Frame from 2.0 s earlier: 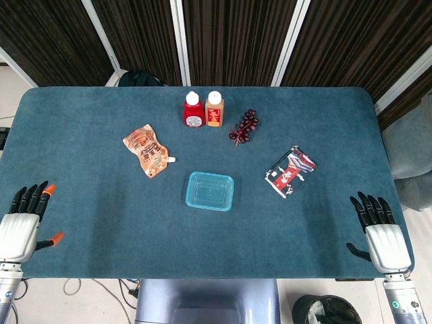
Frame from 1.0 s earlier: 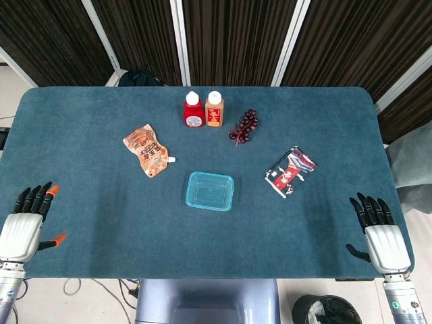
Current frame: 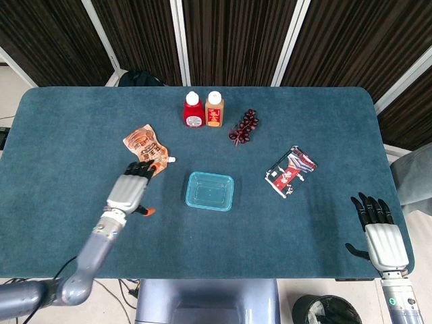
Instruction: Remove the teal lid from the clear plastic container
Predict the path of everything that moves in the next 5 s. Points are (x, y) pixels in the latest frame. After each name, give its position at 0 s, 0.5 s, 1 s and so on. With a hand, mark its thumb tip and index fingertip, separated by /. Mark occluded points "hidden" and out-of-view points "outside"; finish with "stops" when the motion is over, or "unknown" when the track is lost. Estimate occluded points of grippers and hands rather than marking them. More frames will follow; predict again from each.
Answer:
teal plastic lid: (210, 191) (211, 190) (215, 188) (220, 187) (223, 196) (226, 208) (229, 212) stops
clear plastic container: (210, 192) (211, 192) (215, 189) (220, 189) (223, 197) (226, 208) (229, 213) stops
left robot hand: (155, 210)/(159, 164) (188, 210)/(197, 166) (206, 208)/(215, 165) (216, 206)/(225, 166) (214, 213)/(232, 175) (214, 223)/(237, 188) (217, 228)/(241, 193) stops
right robot hand: (346, 244)/(351, 197) (345, 242)/(353, 195) (345, 243)/(353, 195) (344, 244)/(353, 197) (321, 248)/(323, 201) (273, 256)/(267, 210) (242, 252)/(239, 206) (235, 243)/(236, 199) (236, 239)/(239, 195) (236, 238)/(240, 192) (237, 235)/(242, 190)

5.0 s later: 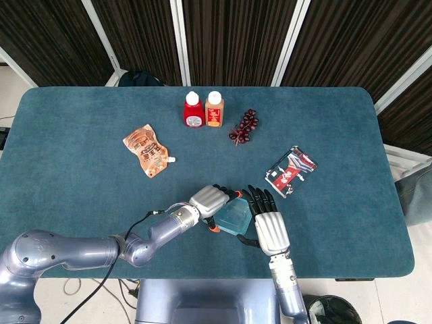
teal plastic lid: (229, 213) (229, 214) (228, 214) (228, 215) (227, 214) (225, 214) (224, 214) (223, 215) (222, 204) stops
clear plastic container: (229, 214) (229, 215) (228, 215) (228, 215) (227, 215) (225, 215) (224, 215) (223, 215) (222, 209) stops
right robot hand: (237, 235)/(242, 190) (239, 236)/(244, 191) (238, 236)/(242, 192) (240, 236)/(243, 192) (239, 234)/(241, 191) (238, 234)/(240, 196) (239, 234)/(240, 211) (238, 232)/(239, 215) (240, 222)/(241, 214) stops

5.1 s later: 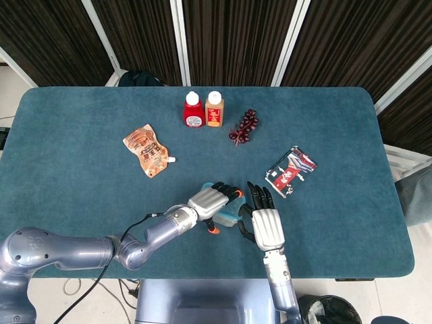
teal plastic lid: (222, 201) (223, 199) (227, 198) (231, 197) (234, 197) (231, 198) (227, 197) (234, 187) (262, 177) (305, 187) (320, 223)
clear plastic container: (221, 207) (221, 204) (225, 202) (229, 200) (232, 199) (230, 200) (225, 198) stops
left robot hand: (219, 232)/(242, 194) (216, 227)/(237, 189) (216, 215)/(233, 173) (217, 202)/(228, 157) (217, 196)/(223, 150) (211, 194)/(215, 148) (203, 194)/(207, 149) (193, 191)/(195, 145) (173, 188)/(173, 138) (147, 191)/(141, 136) (114, 206)/(104, 152)
right robot hand: (239, 221)/(240, 215) (237, 220)/(238, 215) (239, 220)/(239, 215) (238, 220)/(238, 215) (235, 222)/(235, 216) (230, 222)/(232, 217) (230, 216)/(231, 211) (241, 203)/(243, 198) (269, 194)/(270, 188) (313, 199)/(316, 187) (344, 225)/(348, 187)

